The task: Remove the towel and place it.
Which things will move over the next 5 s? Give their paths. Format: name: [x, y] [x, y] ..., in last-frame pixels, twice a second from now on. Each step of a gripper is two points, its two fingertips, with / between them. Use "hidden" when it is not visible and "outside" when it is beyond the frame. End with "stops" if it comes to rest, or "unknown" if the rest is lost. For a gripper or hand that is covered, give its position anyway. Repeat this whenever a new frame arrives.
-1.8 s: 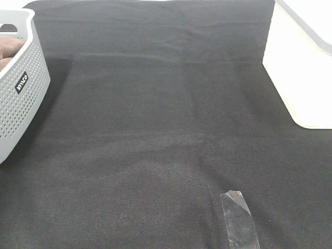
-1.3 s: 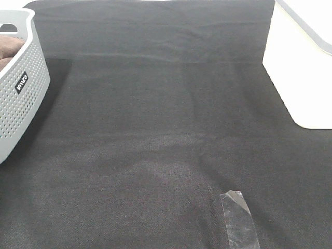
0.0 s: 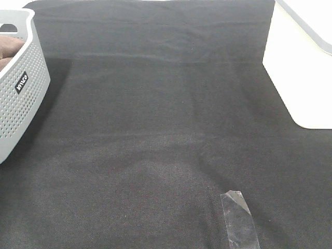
brown towel: [7, 51] [7, 42] [5, 40] [31, 36] [61, 36] [72, 42] [75, 44] [78, 45] [81, 47] [83, 49] [89, 50]
right gripper: outside outside outside outside outside [234, 58]/[255, 28] [189, 70]/[209, 35] [144, 81]/[163, 42] [128, 80]/[145, 49] [127, 73]/[140, 56] [132, 67]/[135, 63]

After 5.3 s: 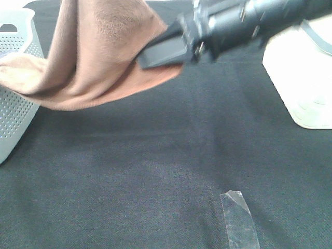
brown towel: [93, 53] [79, 37] [104, 41] [131, 46] [140, 47] [139, 38] [149, 32] [146, 34] [149, 36] [152, 38] [145, 39]

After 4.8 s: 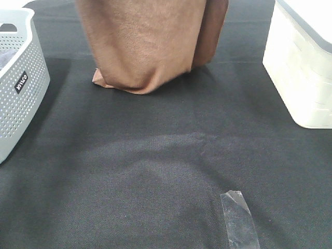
brown towel: [150, 38] [142, 43] [151, 61] [153, 101] [156, 139] [155, 159] [155, 176] [156, 179] [155, 178] [156, 177] [158, 177]
left gripper: outside outside outside outside outside outside [0, 238]/[3, 236] [2, 245]/[6, 243] outside outside outside
right gripper: outside outside [267, 48]/[270, 51] [289, 98]/[293, 102] [308, 146]/[312, 150] [296, 183]/[300, 187] [284, 213]/[289, 216] [277, 225]/[283, 228] outside outside outside

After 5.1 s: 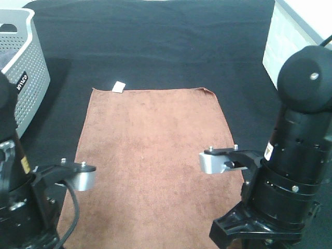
left gripper: outside outside outside outside [63, 133]/[109, 147] [63, 105]/[107, 112] [74, 78]/[111, 81] [73, 82]/[109, 85] [73, 88]/[108, 91] [75, 99]/[109, 100] [77, 103]/[110, 104]
right gripper: outside outside outside outside [241, 134]/[291, 131] [240, 101]/[287, 104] [229, 78]/[269, 82] [218, 87]/[253, 90] [206, 94]/[238, 97] [199, 96]/[230, 98] [199, 96]/[230, 98]

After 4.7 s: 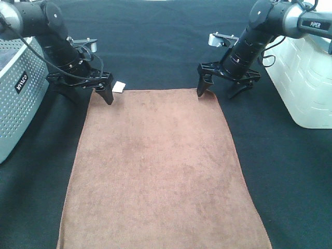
brown towel: [159, 177] [159, 177] [159, 177] [159, 177] [159, 177] [161, 175] [165, 165] [163, 159] stops
left gripper: [76, 103]/[110, 104] [77, 103]/[110, 105] [90, 102]/[122, 103] [101, 102]/[124, 103] [106, 103]/[113, 105] [111, 89]/[114, 89] [116, 61]/[118, 62] [113, 46]/[116, 46] [113, 42]/[116, 41] [118, 49]/[121, 48] [120, 59]/[123, 58]
right gripper: [199, 96]/[230, 98] [199, 96]/[230, 98] [192, 97]/[222, 97] [193, 98]/[216, 96] [206, 98]/[213, 96] [210, 89]/[213, 88] [213, 63]/[216, 62] [212, 49]/[214, 48] [210, 48]/[213, 47] [211, 49]/[213, 48] [210, 59]/[212, 58]

